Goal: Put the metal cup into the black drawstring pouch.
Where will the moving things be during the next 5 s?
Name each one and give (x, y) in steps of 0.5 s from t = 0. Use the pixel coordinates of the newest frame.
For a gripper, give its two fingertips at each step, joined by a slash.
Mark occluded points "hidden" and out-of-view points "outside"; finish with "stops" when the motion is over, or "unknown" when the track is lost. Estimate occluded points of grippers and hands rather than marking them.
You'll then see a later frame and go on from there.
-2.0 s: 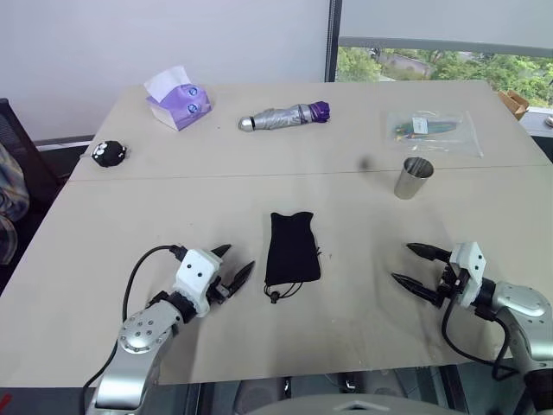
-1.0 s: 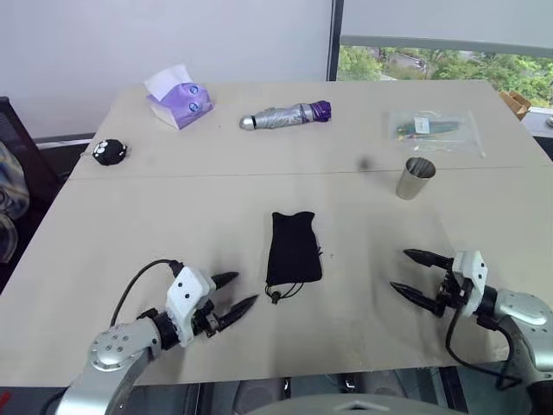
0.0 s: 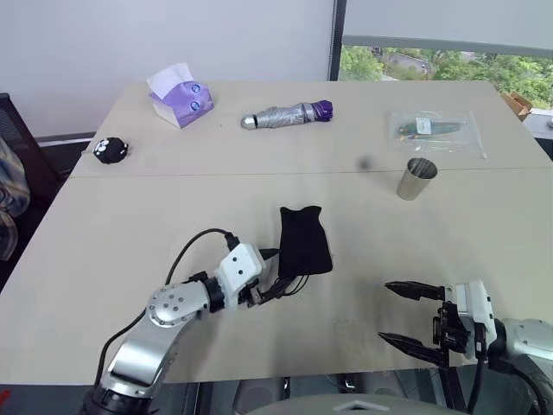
black drawstring pouch: (304, 243) (316, 244) (311, 202) (308, 177) (322, 174) (329, 173) (321, 169) (303, 163) (298, 160) (293, 158) (288, 169)
metal cup: (416, 179) (416, 179) (416, 179) (409, 182) (369, 195) (350, 194) (345, 182) (342, 167) (336, 170) (330, 173) (339, 173)
left gripper: (283, 251)/(296, 276) (291, 253)/(295, 260) (287, 205)/(290, 209) (284, 181)/(287, 186) (298, 176)/(301, 181) (309, 174)/(311, 179) (314, 173)/(316, 177) (316, 170)/(319, 175) (315, 164)/(318, 168) (314, 157)/(317, 162) (303, 167)/(306, 171)
right gripper: (385, 284)/(378, 333) (390, 269)/(380, 314) (409, 182)/(388, 216) (406, 170)/(394, 197) (363, 200)/(357, 211) (341, 200)/(337, 206) (332, 183)/(328, 187) (327, 163)/(323, 167) (323, 166)/(319, 169) (319, 168)/(315, 171) (330, 169)/(325, 172)

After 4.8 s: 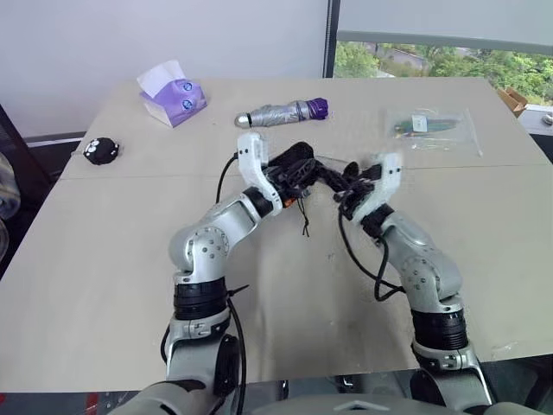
black drawstring pouch: (291, 161) (283, 182) (274, 169) (293, 148) (308, 144) (297, 137) (300, 142) (292, 141) (293, 140) (294, 144) (291, 149)
metal cup: (335, 170) (345, 177) (361, 171) (340, 183) (313, 185) (321, 168) (335, 146) (319, 151) (317, 149) (317, 150) (313, 158)
left gripper: (313, 159)/(315, 163) (288, 179)/(291, 182) (277, 159)/(280, 162) (287, 140)/(289, 144) (295, 130)/(297, 133) (302, 140)/(304, 144) (302, 146)/(305, 150) (302, 145)/(304, 148) (304, 144)/(307, 148) (306, 141)/(308, 145) (309, 140)/(312, 144)
right gripper: (323, 168)/(319, 171) (339, 171)/(335, 173) (358, 163)/(353, 165) (339, 176)/(333, 179) (309, 182)/(304, 183) (313, 163)/(308, 166) (325, 141)/(320, 144) (315, 152)/(309, 155) (313, 151)/(307, 154) (313, 152)/(307, 156) (319, 156)/(297, 182)

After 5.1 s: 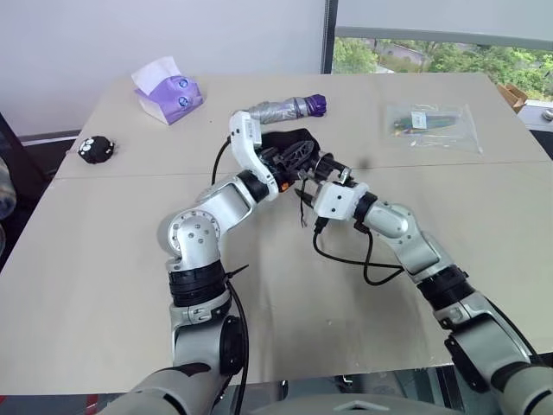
black drawstring pouch: (289, 150) (292, 156) (292, 156) (293, 154) (299, 152) (304, 148) (317, 158) (330, 168) (329, 175) (329, 175) (322, 181)
metal cup: (313, 159) (314, 161) (314, 160) (314, 157) (317, 149) (317, 141) hidden hidden hidden hidden hidden
left gripper: (310, 141)/(313, 144) (304, 141)/(307, 144) (302, 139)/(305, 143) (302, 136)/(305, 140) (302, 134)/(305, 137) (306, 124)/(312, 129) (308, 115)/(327, 127) (311, 106)/(343, 126) (320, 98)/(354, 118) (328, 108)/(339, 115) (334, 157)/(338, 161)
right gripper: (321, 156)/(295, 189) (329, 162)/(308, 196) (332, 193)/(307, 216) (324, 184)/(316, 192) (349, 146)/(346, 149) (377, 65)/(371, 69) (367, 43)/(362, 46) (358, 20)/(352, 24) (341, 21)/(335, 24) (346, 17)/(340, 21) (397, 3)/(390, 4)

